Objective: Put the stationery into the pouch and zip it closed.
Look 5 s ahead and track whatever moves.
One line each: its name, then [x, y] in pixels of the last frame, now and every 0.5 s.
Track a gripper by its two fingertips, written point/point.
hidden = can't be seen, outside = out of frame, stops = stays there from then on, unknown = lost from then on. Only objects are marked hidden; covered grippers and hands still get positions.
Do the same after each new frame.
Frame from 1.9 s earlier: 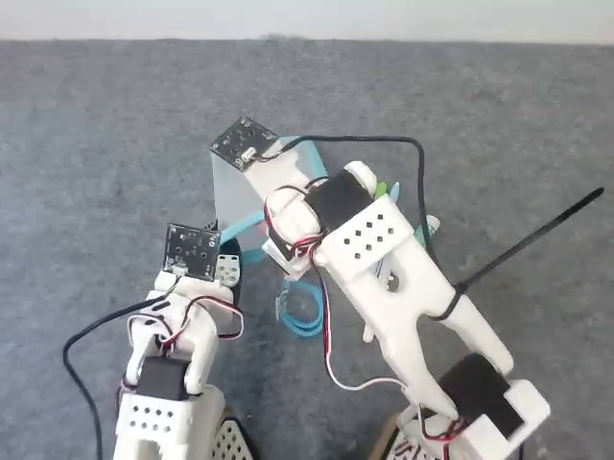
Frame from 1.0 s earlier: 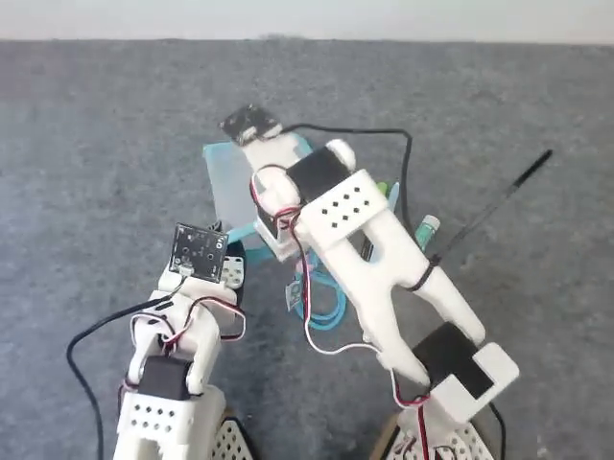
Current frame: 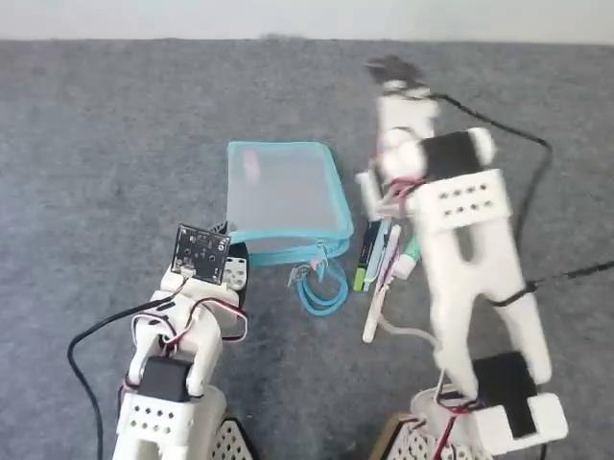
translucent blue zipper pouch: [286, 203] [277, 203] [277, 203] [276, 203] [273, 202] [267, 202] [266, 201] [265, 196] [281, 196] [281, 196] [276, 196]
pink eraser: [251, 165] [248, 165] [248, 165] [248, 164] [247, 164] [243, 163] [240, 161] [228, 159] [240, 159] stops
green and white glue stick: [415, 248] [415, 248] hidden hidden [382, 213] [319, 272] [285, 264] hidden hidden hidden [266, 163]
left gripper: [224, 224]/[231, 234] [210, 223]/[218, 233] [209, 222]/[217, 233] [207, 222]/[214, 232] [203, 221]/[211, 232] [195, 219]/[203, 230] [195, 219]/[203, 230] [205, 221]/[213, 231] [225, 224]/[232, 234] [228, 225]/[235, 235] [214, 222]/[221, 232]
right gripper: [376, 204]/[408, 195] [399, 241]/[433, 239] [399, 252]/[423, 251] [392, 243]/[411, 240] [380, 231]/[398, 225] [320, 285]/[334, 270] [282, 273]/[295, 259] [272, 259]/[285, 244] [277, 230]/[294, 218] [268, 235]/[294, 216] [354, 226]/[382, 215]

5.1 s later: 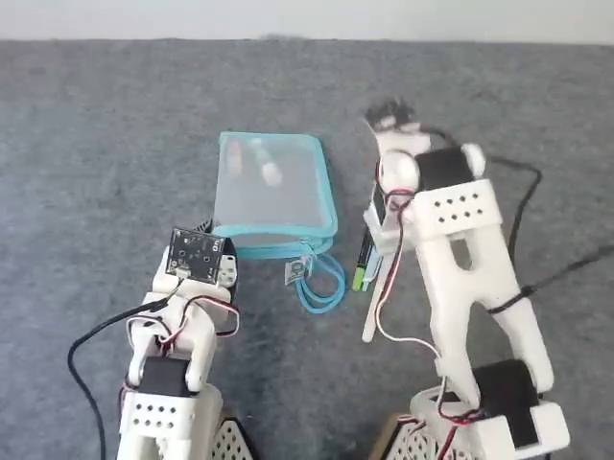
pastel gradient pen: [382, 284] hidden hidden [412, 254] [415, 230] [409, 243] [413, 243] [431, 243] [350, 274] [316, 301] [328, 296]
right gripper: [375, 224]/[404, 216] [373, 251]/[401, 242] [371, 277]/[399, 268] [406, 263]/[434, 258] [409, 240]/[437, 235] [402, 254]/[429, 247] [409, 255]/[420, 252] [427, 255]/[438, 252] [365, 296]/[374, 288] [333, 322]/[341, 311] [333, 306]/[341, 296]

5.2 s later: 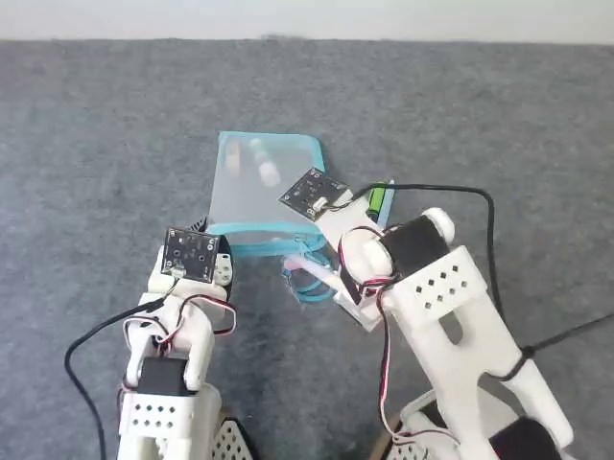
pastel gradient pen: [338, 286] [319, 285] [321, 285] [335, 286] [332, 285] [335, 274] [338, 264] [329, 256] [312, 249] [292, 240] [271, 229]
right gripper: [336, 291]/[343, 282] [333, 299]/[340, 288] [340, 301]/[346, 290] [357, 306]/[365, 295] [359, 310]/[366, 300] [354, 291]/[363, 281] [350, 272]/[359, 262] [336, 260]/[346, 251] [317, 253]/[327, 244] [303, 257]/[315, 245] [294, 268]/[308, 251]

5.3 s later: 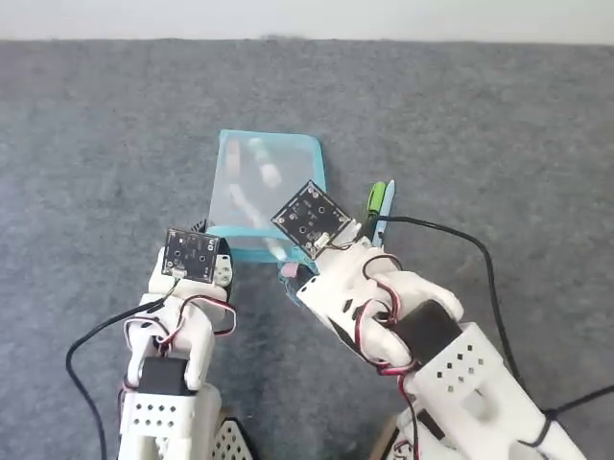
pastel gradient pen: [258, 222] [261, 207] stops
light blue pen: [379, 235] [379, 235] [379, 235] [381, 235] [389, 235] [396, 237] [400, 240] [405, 242] [404, 246] [401, 242] [351, 258]
right gripper: [289, 274]/[304, 255] [368, 252]/[392, 241] [363, 251]/[389, 242] [359, 245]/[385, 237] [375, 241]/[401, 236] [386, 240]/[410, 237] [390, 241]/[411, 239] [397, 243]/[413, 241] [399, 248]/[411, 246] [400, 253]/[412, 249] [356, 275]/[366, 267]

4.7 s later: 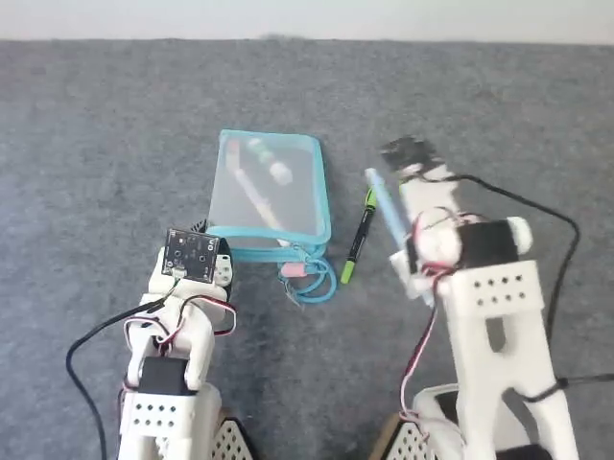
light blue pen: [400, 238] [319, 272] [323, 281] [320, 273] [322, 288] [323, 289] [317, 283] [314, 281] [315, 284] [297, 258] hidden
right gripper: [402, 255]/[413, 249] [325, 288]/[335, 279] [319, 287]/[329, 277] [317, 278]/[326, 268] [320, 294]/[329, 284] [320, 294]/[329, 284] [314, 288]/[323, 278] [310, 286]/[319, 276] [311, 288]/[319, 278] [292, 262]/[302, 253] [263, 244]/[274, 233]

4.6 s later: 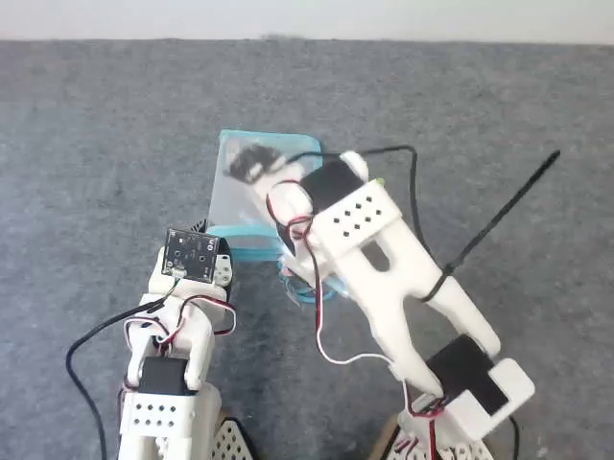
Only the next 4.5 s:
light blue pen: [293, 251] hidden hidden [270, 266] [262, 265] stops
left gripper: [204, 221]/[212, 231] [204, 221]/[212, 231] [204, 221]/[212, 231] [202, 221]/[210, 231] [191, 221]/[200, 231] stops
right gripper: [288, 256]/[297, 246] [257, 241]/[269, 230] [239, 255]/[258, 233] [275, 250]/[297, 228] [343, 256]/[366, 237] [299, 312]/[319, 291] [276, 307]/[291, 284] [273, 306]/[290, 283] [272, 304]/[288, 284] [272, 298]/[284, 284]

